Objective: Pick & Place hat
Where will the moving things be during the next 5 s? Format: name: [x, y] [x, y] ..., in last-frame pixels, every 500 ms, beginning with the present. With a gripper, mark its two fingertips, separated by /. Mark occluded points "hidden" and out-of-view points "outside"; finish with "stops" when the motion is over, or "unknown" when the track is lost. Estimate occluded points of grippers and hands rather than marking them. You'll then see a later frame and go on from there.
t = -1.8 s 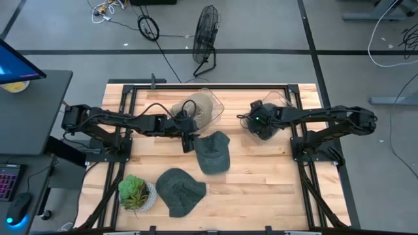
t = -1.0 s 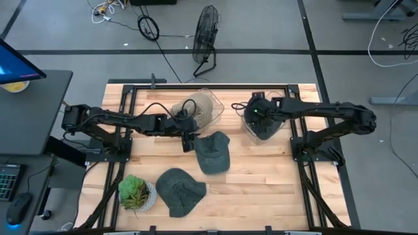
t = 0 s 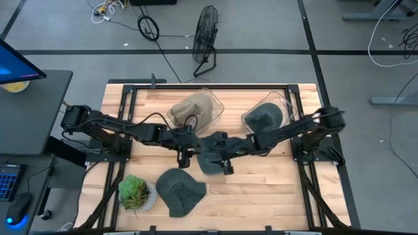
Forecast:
dark green baseball cap: [212, 153] [212, 151] [214, 155] [232, 141] [253, 124] [264, 113] [260, 114] [259, 114] [259, 114] [259, 114] [257, 111]
robot's right gripper: [210, 162]/[209, 151] [212, 161]/[211, 151] [211, 162]/[211, 161] [233, 129]/[234, 128] [269, 107]/[269, 107] [259, 113]/[260, 113] [255, 116]/[256, 115] [251, 119]/[254, 114] [268, 116]/[271, 113] [273, 121]/[273, 121] [268, 121]/[268, 121]

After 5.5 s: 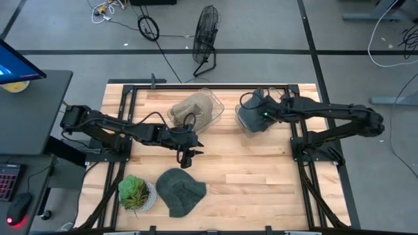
dark green baseball cap: [180, 192] [180, 192] [180, 192] [181, 192] [182, 192] [185, 189] [187, 187] [193, 182] [204, 171] [206, 168] [207, 166]
robot's left gripper: [203, 147]/[203, 153] [190, 164]/[190, 169] [189, 174]/[188, 185] [184, 178]/[184, 188] [187, 178]/[187, 183] [193, 174]/[193, 175] [180, 176]/[182, 186] [188, 175]/[188, 175] [202, 161]/[202, 162] stops
robot's right gripper: [265, 112]/[265, 112] [240, 127]/[240, 126] [233, 134]/[233, 132] [228, 143]/[229, 135] [221, 154]/[221, 146] [210, 162]/[209, 155] [210, 163]/[210, 155] [207, 166]/[206, 158] [205, 170]/[203, 163] [206, 165]/[205, 157] [207, 163]/[206, 155]

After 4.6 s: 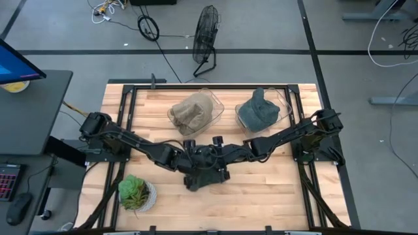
dark green baseball cap: [206, 168] [207, 166] [209, 166] [221, 163] [246, 123] [260, 108] [257, 111] [253, 114] stops
robot's left gripper: [201, 161]/[201, 161] [204, 159]/[204, 159] [205, 156]/[205, 157] [205, 144]/[206, 151] [204, 131]/[206, 139] stops
robot's right gripper: [205, 165]/[204, 157] [208, 161]/[208, 153] [209, 155]/[209, 154] [221, 153]/[222, 153] [252, 119]/[252, 118] [272, 103]/[273, 102] [269, 113]/[270, 112] [263, 114]/[267, 111] [250, 104]/[255, 101] [244, 115]/[244, 114] [244, 112]/[244, 112]

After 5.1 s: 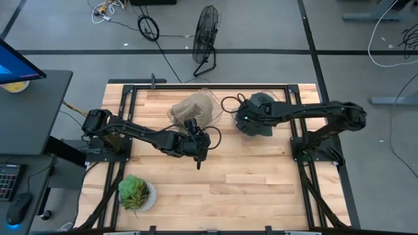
robot's right gripper: [245, 112]/[245, 112] [273, 133]/[273, 133] [271, 142]/[271, 142] [265, 133]/[265, 133] [261, 125]/[261, 125] [256, 135]/[256, 135] [262, 115]/[262, 115] [262, 123]/[262, 123] [260, 122]/[260, 122] [260, 121]/[260, 121] [267, 120]/[267, 120]

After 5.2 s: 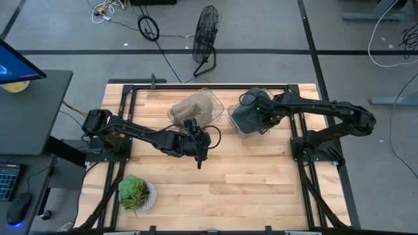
robot's left gripper: [205, 130]/[207, 138] [205, 129]/[207, 137] [205, 128]/[207, 136] [205, 128]/[207, 136] [188, 115]/[192, 123] [179, 124]/[181, 129] [169, 127]/[169, 130] [161, 129]/[162, 132] [159, 137]/[159, 141] [160, 140]/[160, 144] [162, 143]/[162, 146]
robot's right gripper: [268, 123]/[268, 123] [265, 120]/[265, 120] [262, 121]/[262, 121] [268, 118]/[270, 116] [260, 107]/[262, 104] [257, 123]/[257, 119] [259, 130]/[258, 126] [259, 131]/[259, 127] [256, 134]/[256, 130] stops

